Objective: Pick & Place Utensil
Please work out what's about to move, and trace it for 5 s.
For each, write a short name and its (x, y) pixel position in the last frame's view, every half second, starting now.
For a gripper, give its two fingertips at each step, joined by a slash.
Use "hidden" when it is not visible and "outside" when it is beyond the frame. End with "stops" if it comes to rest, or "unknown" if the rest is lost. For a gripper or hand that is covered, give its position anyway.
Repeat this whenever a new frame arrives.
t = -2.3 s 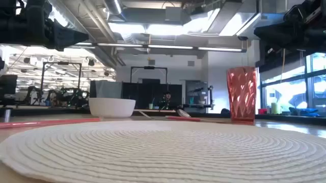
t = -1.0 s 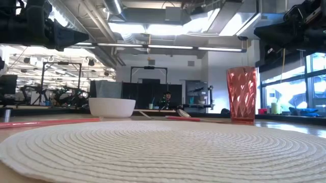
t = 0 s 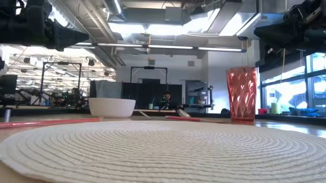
robot's left gripper: (89, 37)/(89, 37) (89, 37)/(89, 37) (89, 37)/(89, 37) (89, 37)/(89, 37) (89, 37)/(89, 37) (89, 32)/(89, 32) (91, 43)/(91, 43) (105, 72)/(105, 72) (121, 88)/(123, 87) (114, 101)/(117, 102) (113, 107)/(113, 108)
robot's right gripper: (256, 32)/(255, 34) (256, 32)/(255, 34) (256, 32)/(255, 34) (256, 32)/(255, 34) (254, 35)/(254, 36) (255, 39)/(255, 39) (257, 36)/(256, 37) (256, 37)/(255, 38) (263, 33)/(262, 34) stops

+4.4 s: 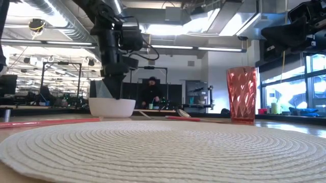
white bowl: (112, 108) (110, 108) (119, 94) (143, 80) (165, 96) (182, 108) stops
robot's left gripper: (115, 99)/(117, 100) (113, 107)/(114, 108) (117, 97)/(117, 97) (151, 55)/(151, 55) (170, 75)/(170, 75) (153, 106)/(151, 106) (159, 43)/(151, 38) outside (125, 13)/(125, 13) (103, 10)/(103, 9) (95, 22)/(95, 22)

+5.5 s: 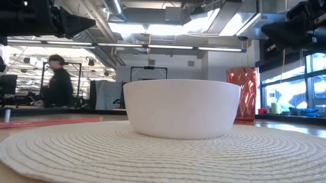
red faceted cup: (242, 94) (242, 94) (242, 94) (242, 94) (242, 94) (242, 94) (243, 90) (249, 71) (264, 71) (263, 80) (261, 80)
robot's right gripper: (264, 29)/(263, 30) (248, 19)/(248, 19) (243, 37)/(239, 39) (247, 57)/(241, 58) (244, 70)/(241, 70) (243, 76)/(241, 77) (245, 77)/(244, 77) (252, 45)/(251, 45) (279, 44)/(278, 44) (273, 45)/(268, 47) (275, 6)/(258, 16)

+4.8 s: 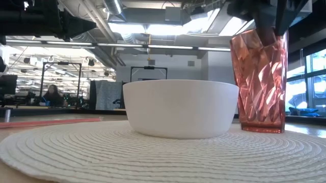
pink straw: (48, 123) (48, 123) (48, 123) (48, 123) (48, 123) (48, 123) (48, 123) (48, 123) (48, 123) (65, 105) (83, 87)
robot's left gripper: (96, 25)/(96, 25) (96, 25)/(96, 25) (96, 25)/(96, 25) (96, 25)/(96, 25) (94, 65)/(94, 65) (80, 89)/(80, 89) (91, 91)/(91, 93) (87, 106)/(89, 108) (86, 120)/(88, 121) (84, 128)/(84, 128) (108, 101)/(108, 101)
robot's right gripper: (273, 35)/(258, 41) outside outside outside outside outside (299, 1)/(296, 2) stops

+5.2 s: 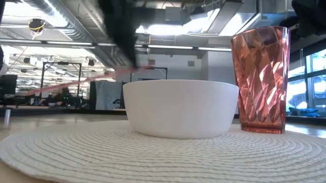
pink straw: (90, 80) (202, 4) (250, 9) (259, 23) (263, 49) (262, 56) stops
robot's left gripper: (138, 68)/(138, 68) outside outside outside outside outside outside (143, 16)/(143, 16) (130, 71)/(130, 71) (151, 91)/(151, 91) (166, 86)/(165, 88)
robot's right gripper: (299, 3)/(296, 4) (299, 3)/(296, 4) (298, 4)/(296, 5) (298, 5)/(296, 6) (298, 5)/(296, 6) (298, 5)/(296, 6) (299, 5)/(296, 6) (299, 3)/(296, 5) (293, 3)/(291, 5) (293, 5)/(291, 6) (293, 8)/(291, 10)

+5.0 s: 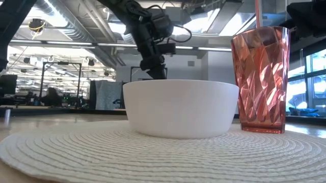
fork with pink handle: hidden hidden hidden hidden hidden hidden (180, 80) (186, 42) (207, 32) (215, 67) (215, 66)
robot's left gripper: (166, 86)/(165, 88) (149, 104)/(148, 104) (156, 113)/(153, 114) (162, 117)/(159, 118) (161, 121)/(159, 122) (160, 118)/(160, 118) (170, 79)/(170, 79) (173, 44)/(173, 44) (198, 41)/(198, 41) (196, 76)/(196, 76) (194, 75)/(194, 74)

